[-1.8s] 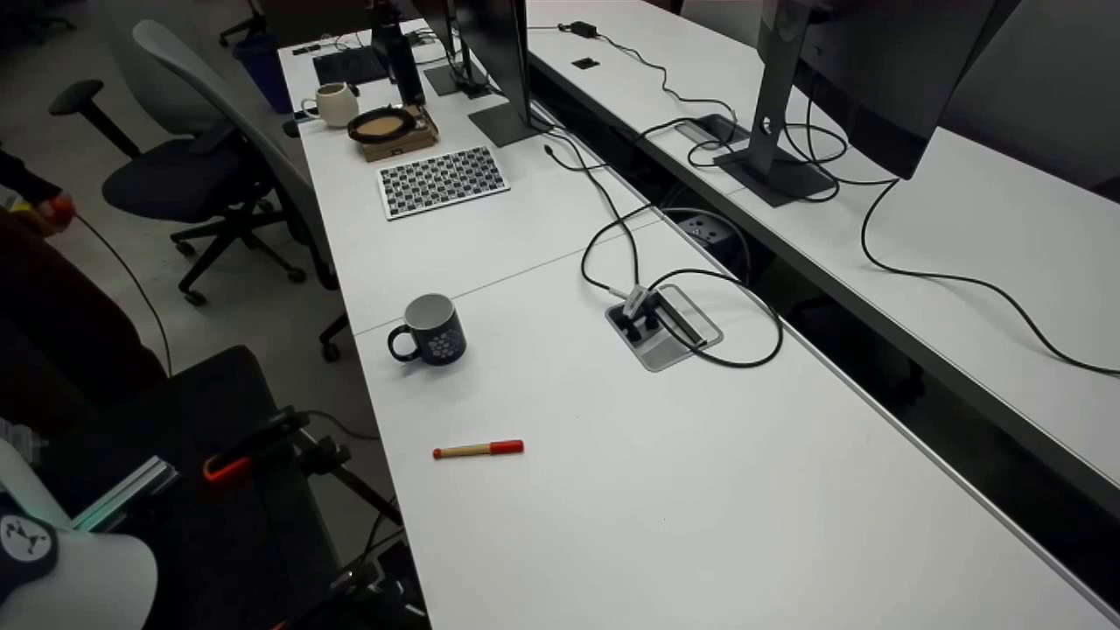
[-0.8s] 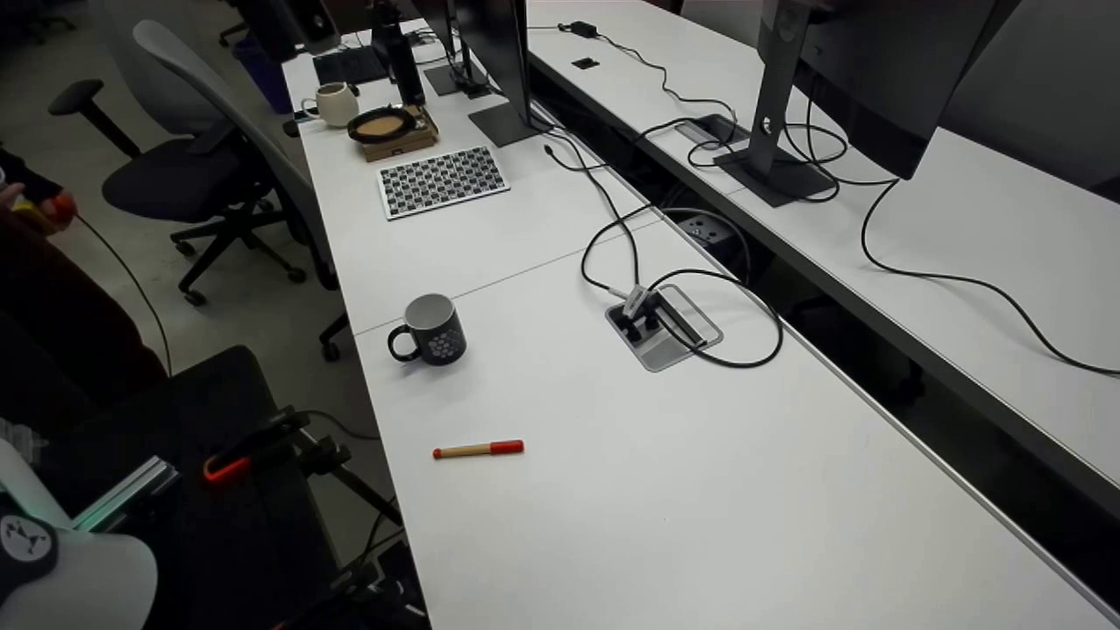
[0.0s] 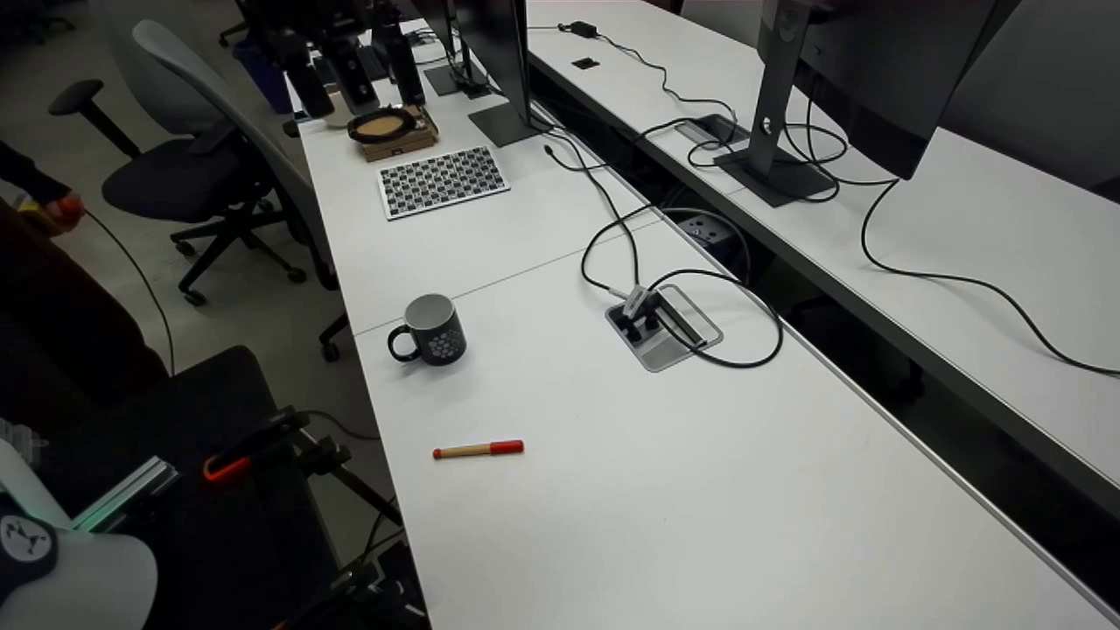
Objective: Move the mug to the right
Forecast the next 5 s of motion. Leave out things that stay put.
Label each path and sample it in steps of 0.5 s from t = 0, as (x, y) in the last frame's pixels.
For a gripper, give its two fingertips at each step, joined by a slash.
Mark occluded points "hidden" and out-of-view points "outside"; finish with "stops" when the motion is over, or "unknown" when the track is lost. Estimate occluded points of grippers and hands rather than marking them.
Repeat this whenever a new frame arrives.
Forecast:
gripper: (374, 110)/(334, 115) (396, 154)/(352, 135) (407, 215)/(368, 188) (410, 259)/(379, 232) (419, 293)/(396, 266) (419, 316)/(400, 285) (421, 311)/(402, 280) (424, 327)/(408, 292) (432, 339)/(419, 302) (442, 346)/(432, 310) (445, 341)/(441, 326)

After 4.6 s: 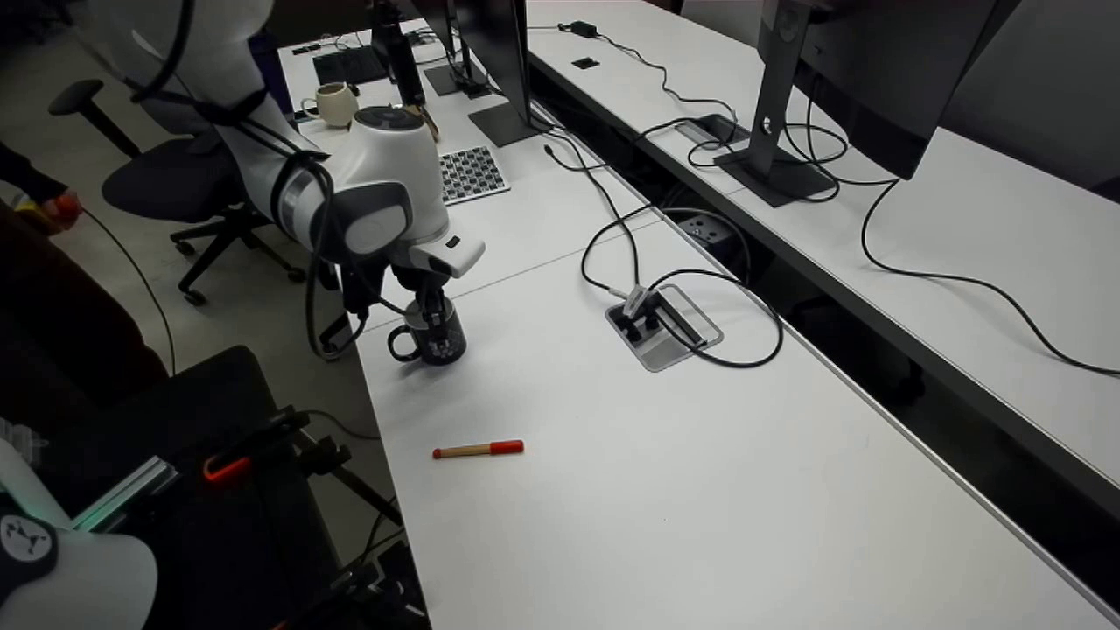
dark patterned mug: (431, 331) (431, 329) (449, 317) (468, 305) (493, 294) (521, 303) (516, 303) (556, 330) (601, 364) (647, 400) (677, 438)
gripper: (443, 346)/(434, 313) (446, 339)/(443, 329) (444, 334)/(443, 331) (455, 317)/(454, 314) (504, 302)/(503, 299) (531, 310)/(530, 307) (528, 311)/(526, 307) (560, 340)/(559, 336) (612, 373)/(612, 368) (650, 412)/(652, 407) (675, 456)/(677, 451)

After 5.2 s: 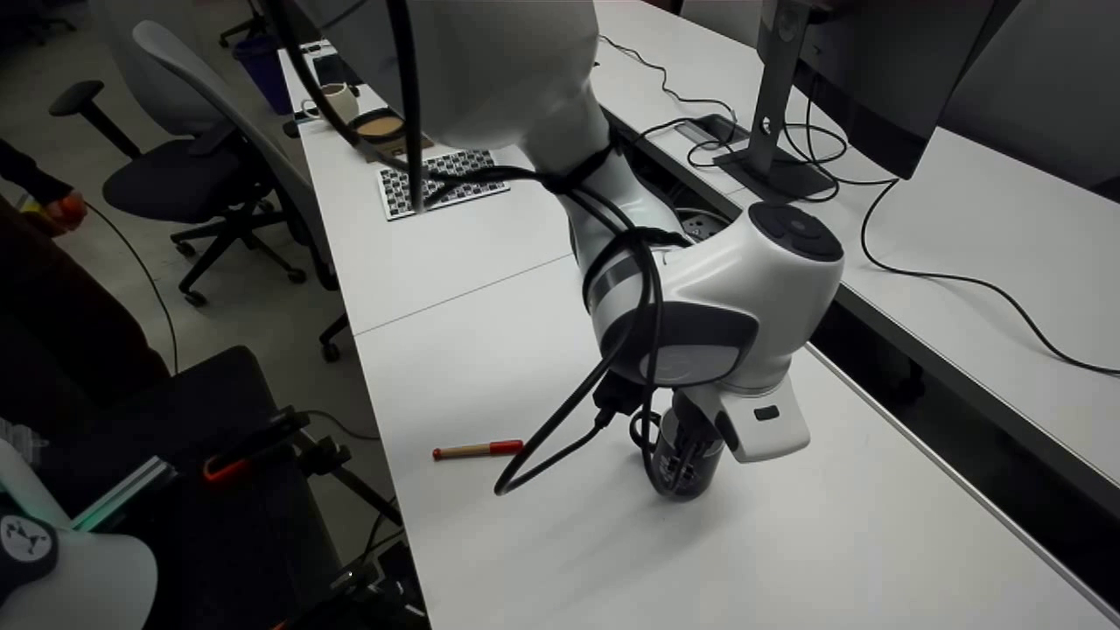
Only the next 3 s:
gripper: (679, 473)/(681, 468) (680, 490)/(683, 485) (654, 500)/(667, 474) (657, 503)/(682, 449) (714, 484)/(740, 421) (700, 426)/(714, 356) (636, 365)/(625, 302)

